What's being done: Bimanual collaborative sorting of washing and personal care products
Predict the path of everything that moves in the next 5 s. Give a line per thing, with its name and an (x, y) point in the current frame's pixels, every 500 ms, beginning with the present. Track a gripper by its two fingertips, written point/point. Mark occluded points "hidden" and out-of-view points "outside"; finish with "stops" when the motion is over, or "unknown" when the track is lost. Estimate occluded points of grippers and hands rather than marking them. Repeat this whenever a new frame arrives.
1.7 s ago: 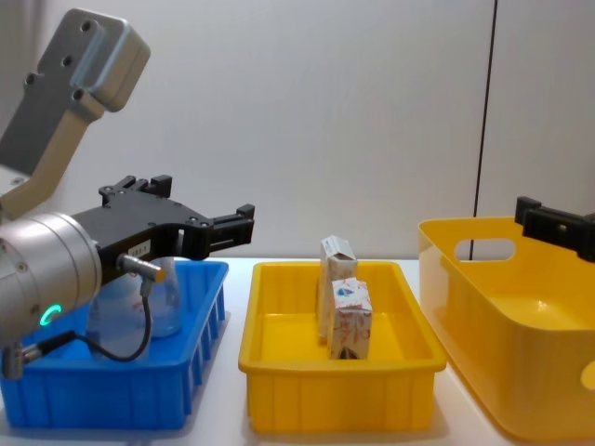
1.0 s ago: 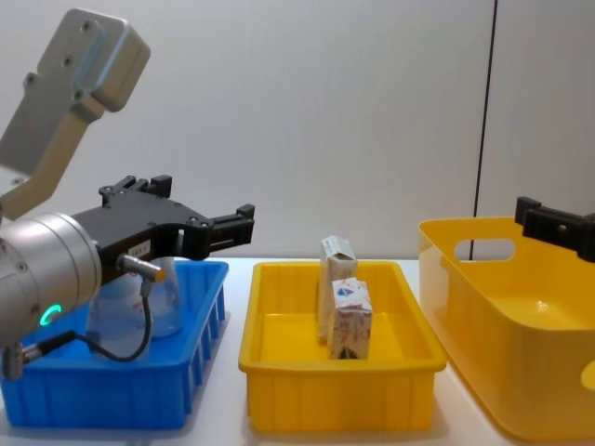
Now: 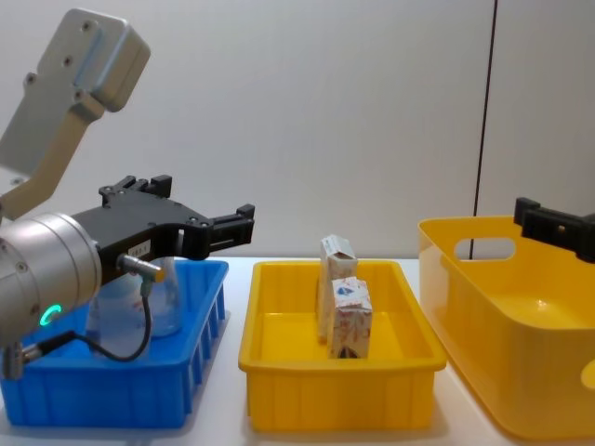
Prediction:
white carton with pink pattern: (350, 324) (350, 324) (350, 324) (350, 324) (350, 324) (350, 324) (350, 324) (350, 324) (344, 326) (345, 308) (364, 241)
right gripper: (522, 212)/(593, 204) (479, 225)/(560, 215) (435, 237)/(522, 228) (394, 251)/(477, 248) (357, 265)/(437, 262) (335, 279)/(413, 277) (316, 293)/(391, 292) (306, 298)/(377, 296) (314, 304)/(362, 300) (322, 285)/(356, 280) (340, 217)/(374, 212)

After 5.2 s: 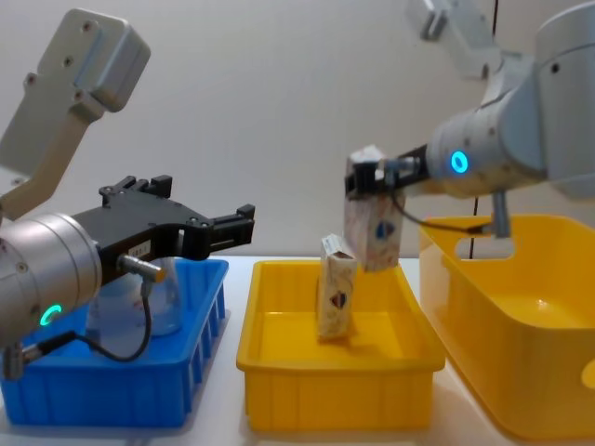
white carton with pink pattern: (374, 209) (453, 131) (530, 140) (549, 268) (571, 341) (576, 351) stops
blue and white cleanser tube: (121, 295) (121, 295) (121, 295) (121, 295) (121, 295) (121, 295) (121, 295) (121, 295) (121, 295) (115, 293) (112, 281)
left gripper: (164, 186)/(246, 222) (164, 186)/(246, 222) (164, 186)/(246, 222) (164, 186)/(246, 222) (164, 186)/(246, 222) (152, 186)/(236, 220) (107, 195)/(194, 223) (73, 224)/(161, 244) (77, 254)/(151, 266) (94, 272)/(144, 279) (104, 262)/(137, 267)
right gripper: (351, 187)/(385, 181) (429, 112)/(463, 107) (505, 122)/(542, 116) (522, 144)/(588, 139) (518, 152)/(593, 143) (528, 160)/(593, 146) (533, 163)/(593, 147) (530, 158)/(593, 141) (528, 149)/(593, 131) (527, 140)/(593, 119) (524, 132)/(593, 109)

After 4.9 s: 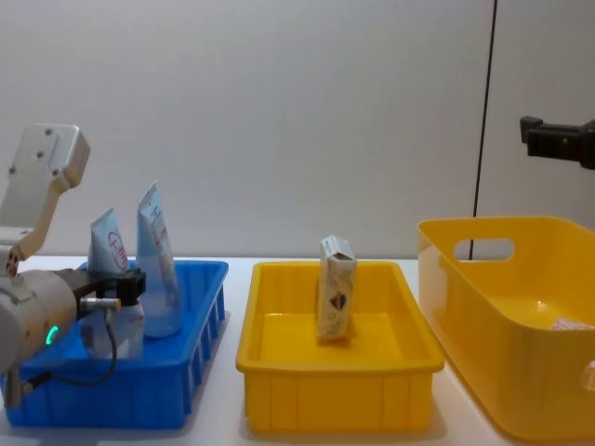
blue and white cleanser tube: (113, 293) (111, 232) (125, 142) (173, 71) (244, 54) (293, 59) (307, 62) (309, 63) (312, 64) (325, 62) (340, 59)
left gripper: (105, 276)/(138, 281) (100, 207)/(134, 210) (108, 114)/(143, 116) (151, 33)/(186, 34) (225, 3)/(259, 4) (278, 2)/(313, 3) (294, 3)/(329, 5) (298, 4)/(333, 6) (302, 5)/(338, 6) (297, 4)/(349, 6) (290, 1)/(362, 5)
right gripper: (527, 133)/(593, 111) (513, 129)/(593, 102) (489, 129)/(575, 101) (450, 135)/(529, 108) (411, 137)/(482, 109) (382, 126)/(448, 99) (358, 113)/(416, 92) (335, 103)/(382, 90) (311, 92)/(348, 88) (319, 89)/(350, 86) (335, 87)/(360, 85)

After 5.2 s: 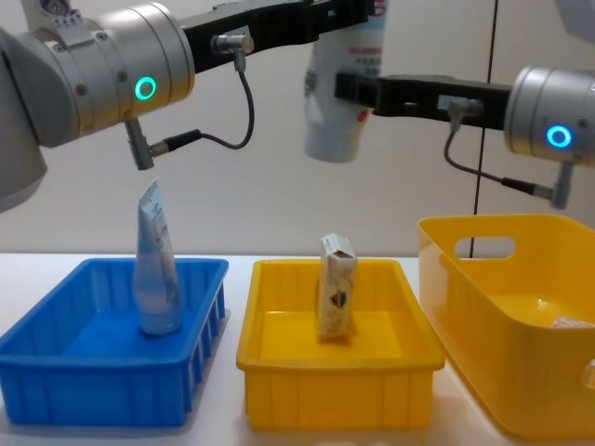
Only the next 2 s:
blue and white cleanser tube: (346, 58) (423, 67) (504, 133) (521, 308) (512, 322)
right gripper: (341, 86)/(364, 85) (417, 100)/(441, 97) (505, 134)/(533, 129) (554, 163)/(593, 155) (562, 174)/(593, 164)

